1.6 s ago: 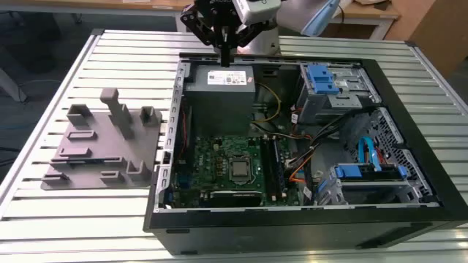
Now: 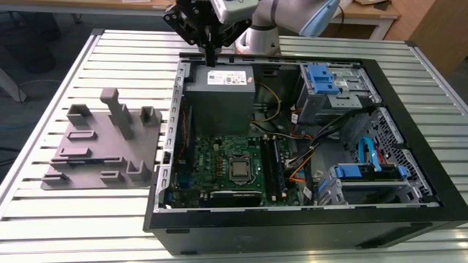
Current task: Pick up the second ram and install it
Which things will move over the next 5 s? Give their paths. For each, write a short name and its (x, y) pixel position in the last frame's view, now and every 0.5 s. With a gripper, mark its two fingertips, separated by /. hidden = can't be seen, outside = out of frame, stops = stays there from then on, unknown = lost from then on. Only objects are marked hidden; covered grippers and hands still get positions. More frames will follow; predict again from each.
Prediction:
gripper: (212, 65)/(212, 65) (207, 65)/(207, 65) (202, 65)/(202, 65) (197, 65)/(197, 65) (193, 65)/(193, 65) (188, 65)/(188, 65) (184, 65)/(184, 65) (180, 65)/(180, 65) (175, 65)/(175, 65) (168, 66)/(168, 66) (160, 66)/(160, 66)

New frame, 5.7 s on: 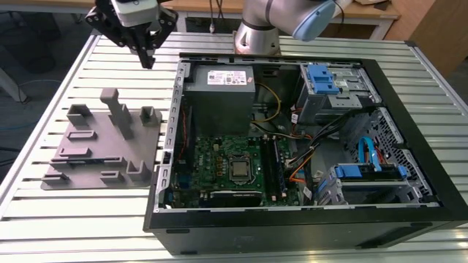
gripper: (150, 66)/(150, 66) (143, 67)/(143, 67) (137, 67)/(137, 67) (131, 67)/(131, 67) (126, 68)/(126, 68) (120, 68)/(120, 68) (115, 68)/(115, 68) (111, 69)/(111, 69) (107, 69)/(107, 69) (102, 69)/(102, 69) (97, 70)/(97, 70)

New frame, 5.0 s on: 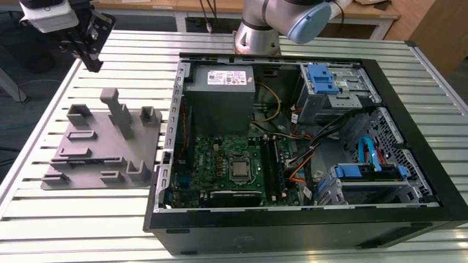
gripper: (97, 70)/(97, 70) (91, 70)/(91, 70) (86, 72)/(86, 72) (79, 73)/(79, 73) (74, 74)/(74, 74) (69, 75)/(69, 75) (65, 76)/(65, 76) (61, 77)/(61, 77) (58, 79)/(58, 79) (55, 80)/(55, 80) (52, 81)/(52, 81)

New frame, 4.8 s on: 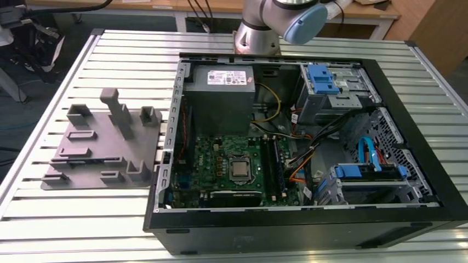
gripper: (53, 81)/(53, 81) (51, 82)/(51, 82) (49, 83)/(49, 83) (47, 84)/(47, 84) (46, 86)/(46, 86) (46, 87)/(46, 87) (47, 92)/(47, 92) (49, 95)/(49, 95) (51, 97)/(51, 97) (54, 99)/(54, 99) (55, 100)/(55, 100)

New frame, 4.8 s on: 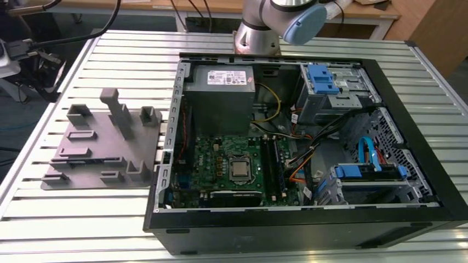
gripper: (55, 100)/(55, 100) (56, 102)/(56, 102) (58, 103)/(58, 103) (59, 105)/(59, 105) (60, 106)/(60, 106) (61, 108)/(61, 108) (63, 109)/(63, 109) (65, 111)/(65, 111) (67, 114)/(67, 114) (65, 122)/(65, 122) (64, 128)/(64, 128)

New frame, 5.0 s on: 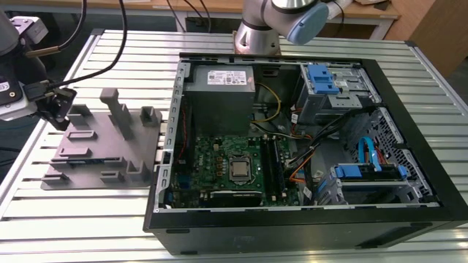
gripper: (64, 128)/(64, 128) (65, 134)/(65, 134) (68, 138)/(68, 138) (70, 142)/(70, 142) (70, 147)/(70, 147) (71, 151)/(71, 151) (70, 157)/(70, 157) (74, 160)/(74, 160) (83, 162)/(83, 162) (88, 162)/(88, 162) (90, 158)/(90, 158)

